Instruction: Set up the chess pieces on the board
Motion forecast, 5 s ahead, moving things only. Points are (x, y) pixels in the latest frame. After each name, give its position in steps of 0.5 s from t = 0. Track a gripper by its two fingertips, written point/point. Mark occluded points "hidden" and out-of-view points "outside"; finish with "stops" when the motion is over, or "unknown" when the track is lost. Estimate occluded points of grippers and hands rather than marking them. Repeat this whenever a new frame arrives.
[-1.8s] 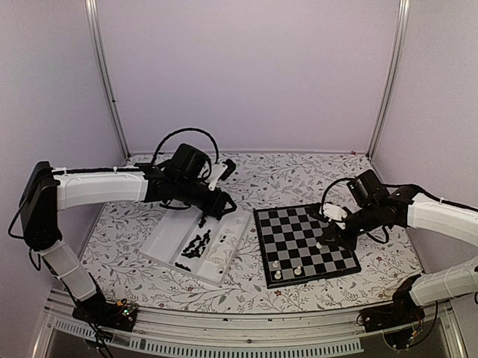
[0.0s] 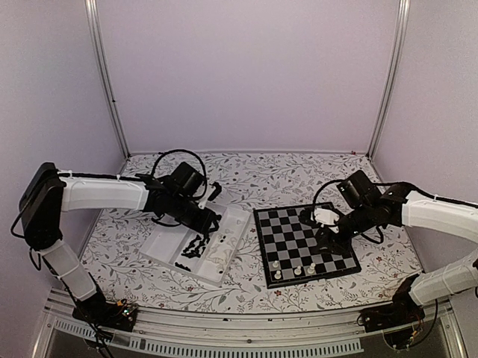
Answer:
robot's left gripper: (210, 226)/(218, 229) (217, 241)/(223, 245) (220, 248)/(230, 254) (219, 247)/(227, 252) (218, 249)/(226, 253) (215, 253)/(222, 257) (212, 257)/(222, 263) (210, 256)/(218, 264) (217, 255)/(222, 264) (220, 259)/(223, 265) (209, 258)/(211, 260)

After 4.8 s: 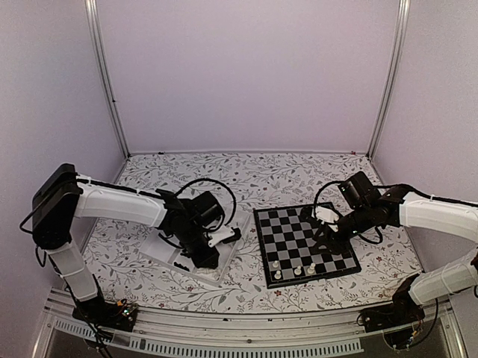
robot's left gripper: (214, 264)/(216, 267) (211, 257)/(212, 258) (207, 244)/(208, 245) (209, 236)/(211, 236) (211, 230)/(213, 230) (207, 225)/(213, 228) (220, 241)/(223, 246) (219, 245)/(221, 250) (219, 248)/(222, 254) (215, 252)/(216, 254) (237, 214)/(238, 217)
robot's right gripper: (312, 251)/(314, 239) (311, 251)/(313, 240) (277, 208)/(281, 197) (231, 222)/(236, 212) (221, 233)/(226, 225) (237, 235)/(240, 227) (294, 208)/(297, 198) (299, 209)/(301, 198) (298, 209)/(301, 198) (298, 210)/(300, 200) (280, 179)/(282, 174)

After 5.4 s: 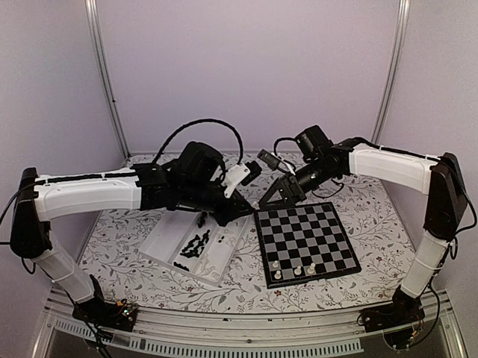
white chess king: (253, 206) (256, 209) (258, 210) (275, 215) (309, 228) (325, 248) (323, 264) (321, 266) stops
robot's left gripper: (251, 209)/(252, 212) (255, 213)/(257, 215) (255, 213)/(258, 217) (245, 210)/(252, 220) (228, 206)/(235, 215) (226, 207)/(233, 215) (225, 209)/(232, 217) (224, 211)/(231, 219) (222, 213)/(229, 221) (215, 230)/(221, 234) (224, 225)/(229, 231)
robot's right gripper: (262, 207)/(261, 204) (258, 211)/(258, 211) (259, 211)/(259, 211) (278, 212)/(279, 211) (312, 234)/(313, 232) (332, 246)/(332, 243) (327, 266)/(326, 264) (325, 265)/(324, 262) (325, 269)/(325, 259) (323, 246)/(324, 234) (320, 245)/(323, 234)

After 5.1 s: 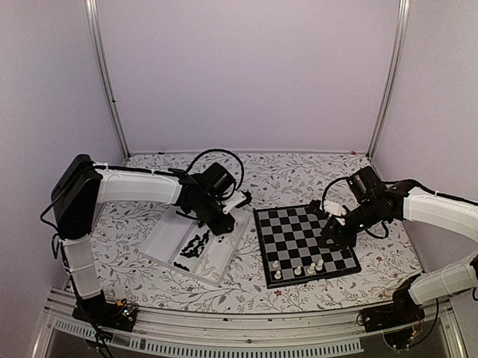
white chess pawn: hidden hidden hidden hidden hidden hidden (257, 214) (261, 216) (260, 216) (271, 216) (315, 229)
white chess pawn: (238, 222) hidden hidden hidden (229, 222) (229, 222) hidden hidden hidden hidden (229, 222)
robot's left gripper: (226, 224)/(231, 231) (224, 228)/(228, 235) (218, 230)/(222, 237) (216, 234)/(218, 238) (219, 214)/(221, 217) (239, 212)/(241, 215) (255, 221)/(257, 224) (257, 220)/(259, 223) (257, 220)/(259, 223) (250, 214)/(256, 222) (226, 201)/(235, 210)
robot's right gripper: (320, 245)/(322, 234) (319, 247)/(322, 237) (318, 247)/(321, 237) (317, 247)/(320, 237) (300, 201)/(303, 192) (270, 196)/(271, 196) (262, 208)/(261, 211) (261, 211)/(260, 212) (260, 214)/(260, 215) (266, 214)/(267, 214) (326, 230)/(326, 228)

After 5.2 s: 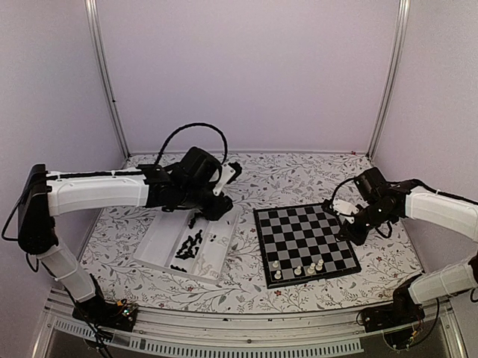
white chess pawn: (338, 239) (341, 245) (344, 252) stops
robot's left gripper: (219, 197)/(230, 207) (208, 188)/(220, 198) (205, 190)/(217, 200) (205, 191)/(217, 201) (209, 200)/(216, 206) (221, 211)/(228, 217) (224, 219)/(230, 225) (228, 221)/(234, 227) (227, 218)/(232, 222) (226, 219)/(229, 222) (223, 205)/(226, 207)
robot's right gripper: (339, 237)/(340, 236) (346, 250)/(346, 248) (346, 251)/(347, 249) (344, 255)/(348, 247) (344, 223)/(350, 214) (348, 214)/(355, 206) (348, 214)/(355, 206) (347, 214)/(354, 206) (346, 216)/(353, 208) (346, 216)/(353, 208) (336, 166)/(342, 159)

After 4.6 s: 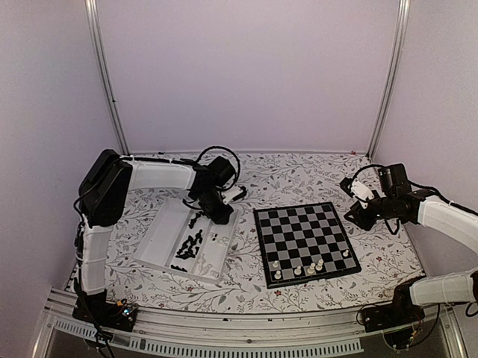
white chess pawn: hidden hidden (270, 196) (271, 197) (272, 199) (272, 199) (305, 217) (331, 248) (337, 253) stops
robot's left gripper: (224, 220)/(226, 223) (236, 198)/(238, 200) (265, 200)/(267, 203) (267, 200)/(269, 203) (270, 201)/(272, 204) (269, 198)/(273, 204) (230, 179)/(238, 188) (205, 173)/(215, 181) (205, 175)/(214, 183) (204, 188)/(213, 195) (206, 227)/(211, 233)
robot's right gripper: (346, 216)/(352, 209) (326, 155)/(330, 149) (282, 187)/(283, 184) (275, 196)/(275, 194) (273, 198)/(273, 197) (273, 198)/(273, 198) (309, 212)/(310, 211) (331, 248)/(332, 246) (336, 253)/(336, 251) (332, 247)/(334, 239) (325, 233)/(328, 227)

